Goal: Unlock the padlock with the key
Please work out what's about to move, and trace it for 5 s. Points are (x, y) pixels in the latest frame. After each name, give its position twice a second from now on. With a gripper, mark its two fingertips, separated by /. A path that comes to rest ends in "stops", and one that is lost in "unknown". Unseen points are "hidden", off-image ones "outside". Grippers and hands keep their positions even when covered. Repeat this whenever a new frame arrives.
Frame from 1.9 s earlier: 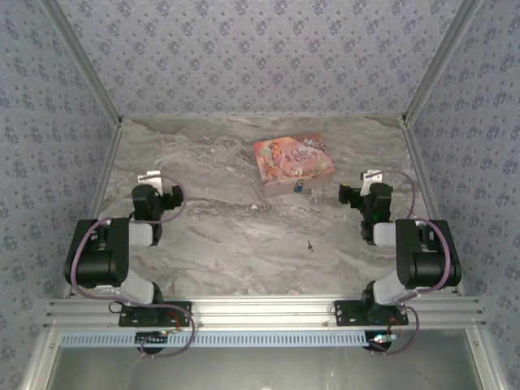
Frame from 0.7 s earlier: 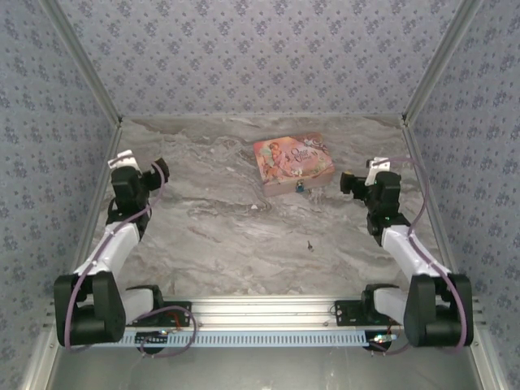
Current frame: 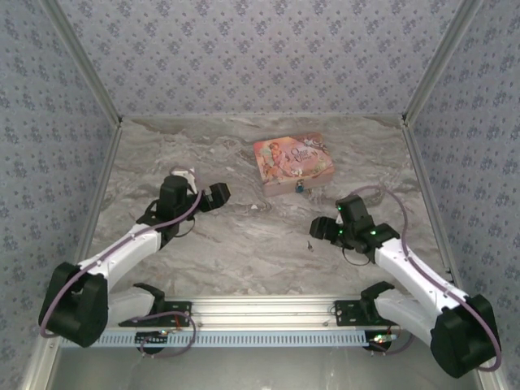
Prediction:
small metal key: (310, 245) (310, 245) hidden hidden hidden hidden hidden (262, 177) stops
robot's left gripper: (205, 195)/(226, 188) (217, 198)/(237, 192) (217, 198)/(237, 192) (216, 197)/(237, 191) (216, 197)/(237, 190) (216, 196)/(237, 189) (224, 190)/(242, 185) (245, 167)/(258, 167) (253, 168)/(262, 168) (256, 168)/(259, 168) (258, 169)/(258, 169)
robot's right gripper: (314, 229)/(332, 235) (299, 242)/(312, 244) (305, 246)/(316, 247) (309, 248)/(315, 248) (310, 245)/(311, 245) (306, 239)/(306, 239) (290, 217)/(290, 217) (268, 179)/(268, 179) (263, 181)/(263, 181) (260, 177)/(260, 177) (260, 177)/(260, 177)

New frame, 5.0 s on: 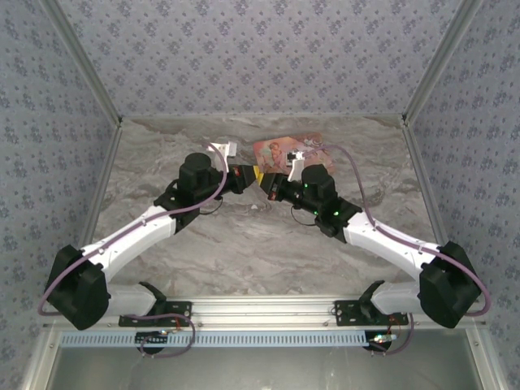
small blue padlock: hidden hidden hidden hidden hidden hidden hidden (300, 187) (299, 187) (297, 189) (290, 193)
small metal key: (258, 175) (264, 176) (268, 177) (270, 179) (269, 181) (268, 183) (275, 184) (287, 191) (295, 198) stops
robot's left gripper: (258, 169)/(258, 169) (259, 170)/(259, 170) (267, 176)/(267, 176) (268, 176)/(268, 176) (269, 176)/(269, 176) (269, 176)/(269, 176) (259, 169)/(270, 178) (241, 166)/(260, 163) (252, 175)/(270, 168) (253, 183)/(269, 176) (242, 187)/(257, 179)
robot's right gripper: (260, 177)/(260, 177) (279, 176)/(286, 177) (276, 185)/(279, 181) (269, 192)/(271, 187) (266, 188)/(268, 184) (265, 186)/(265, 185) (270, 185)/(270, 185) (291, 196)/(291, 196) (297, 203)/(297, 203) stops

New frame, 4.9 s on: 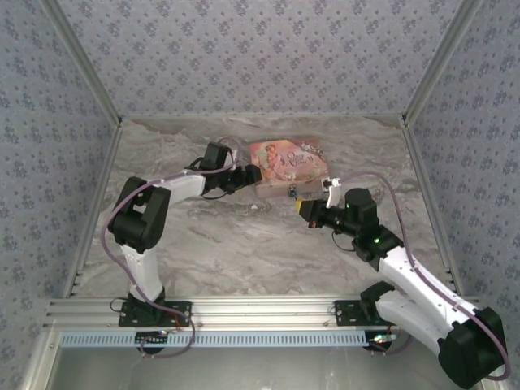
pink illustrated box: (289, 167) (277, 174) (266, 179) (261, 180) (256, 181) (255, 179) (254, 175) (250, 171) (249, 171) (248, 172) (245, 175)
small blue padlock: (292, 192) (280, 198) (270, 204) (266, 206) (262, 208) (259, 206) (253, 202) (246, 196) (246, 196) hidden hidden
robot's left gripper: (245, 186)/(260, 178) (229, 194)/(243, 185) (218, 203)/(233, 194) (204, 205)/(222, 199) (234, 220)/(252, 218) (244, 218)/(261, 216) (228, 202)/(247, 201) (224, 192)/(243, 192) (218, 197)/(238, 198) (217, 200)/(237, 201) (221, 202)/(238, 205)
robot's right gripper: (297, 203)/(297, 203) (296, 205)/(296, 205) (294, 207)/(294, 207) (292, 208)/(292, 208) (289, 204)/(289, 204) (290, 202)/(290, 202) (289, 198)/(289, 198) (274, 178)/(275, 178) (260, 168)/(261, 168) (257, 173)/(257, 173) (253, 179)/(253, 179)

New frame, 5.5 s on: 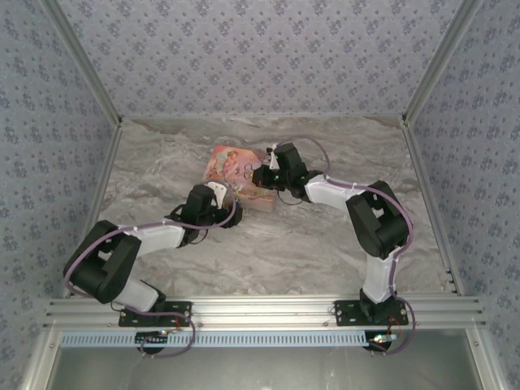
pink illustrated box: (242, 178) (242, 178) (242, 177) (242, 177) (242, 178) (254, 180) (267, 180) (271, 180) stops
robot's left gripper: (224, 205)/(240, 209) (226, 211)/(240, 215) (227, 207)/(241, 211) (230, 203)/(241, 206) (233, 205)/(239, 207) (234, 208)/(239, 209) (239, 203)/(245, 203) (239, 196)/(246, 197) (222, 188)/(241, 188) (222, 163)/(244, 161) (221, 169)/(241, 168)
robot's right gripper: (253, 179)/(253, 179) (253, 179)/(253, 179) (253, 179)/(253, 179) (253, 179)/(253, 179) (253, 179)/(253, 179) (259, 184)/(259, 184) (271, 192)/(272, 192) (272, 191)/(272, 191) (280, 184)/(280, 184) (288, 189)/(289, 189) (291, 189)/(291, 189)

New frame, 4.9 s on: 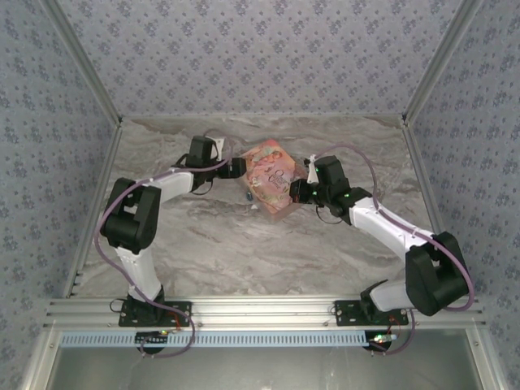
pink illustrated box: (272, 180) (264, 185) (256, 193) (255, 191) (255, 189) (254, 189) (254, 189) (255, 188) (257, 187) stops
small blue padlock: (249, 196) (245, 206) (241, 218) (244, 216) (244, 214) (242, 214) hidden hidden hidden hidden hidden
robot's left gripper: (222, 167)/(243, 166) (213, 182)/(234, 180) (204, 195)/(226, 194) (215, 213)/(237, 218) (228, 218)/(249, 228) (232, 215)/(250, 223) (237, 214)/(250, 220) (240, 215)/(248, 219) (243, 209)/(250, 212) stops
robot's right gripper: (291, 189)/(291, 189) (289, 190)/(289, 190) (277, 197)/(277, 197) (277, 192)/(277, 192) (276, 191)/(276, 191) (276, 191)/(276, 191) (276, 191)/(276, 191) (276, 191)/(276, 191) (277, 187)/(278, 187) (282, 192)/(282, 192) (282, 192)/(282, 192)

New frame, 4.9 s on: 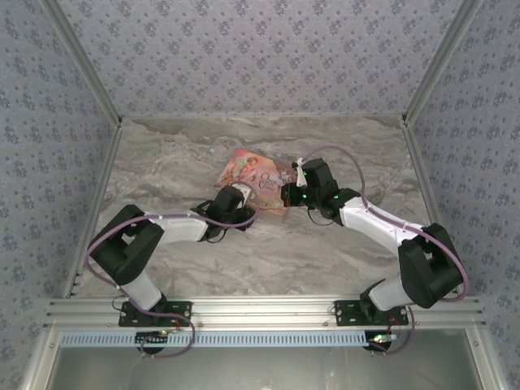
pink illustrated box: (258, 184) (259, 184) (259, 183) (263, 183) (268, 183) stops
robot's left gripper: (241, 210)/(251, 214) (243, 207)/(252, 211) (245, 209)/(251, 212) (247, 211)/(252, 213) (250, 212)/(254, 213) (251, 211)/(255, 212) (254, 208)/(258, 207) (257, 209)/(261, 208) (256, 209)/(260, 208) (251, 214)/(260, 213) (246, 205)/(264, 211)
robot's right gripper: (282, 192)/(282, 192) (282, 192)/(282, 192) (282, 192)/(283, 192) (284, 203)/(284, 203) (285, 211)/(286, 210) (290, 206)/(291, 206) (291, 222)/(291, 222) (284, 228)/(285, 228) (284, 220)/(284, 220) (288, 207)/(288, 207) (284, 192)/(285, 192)

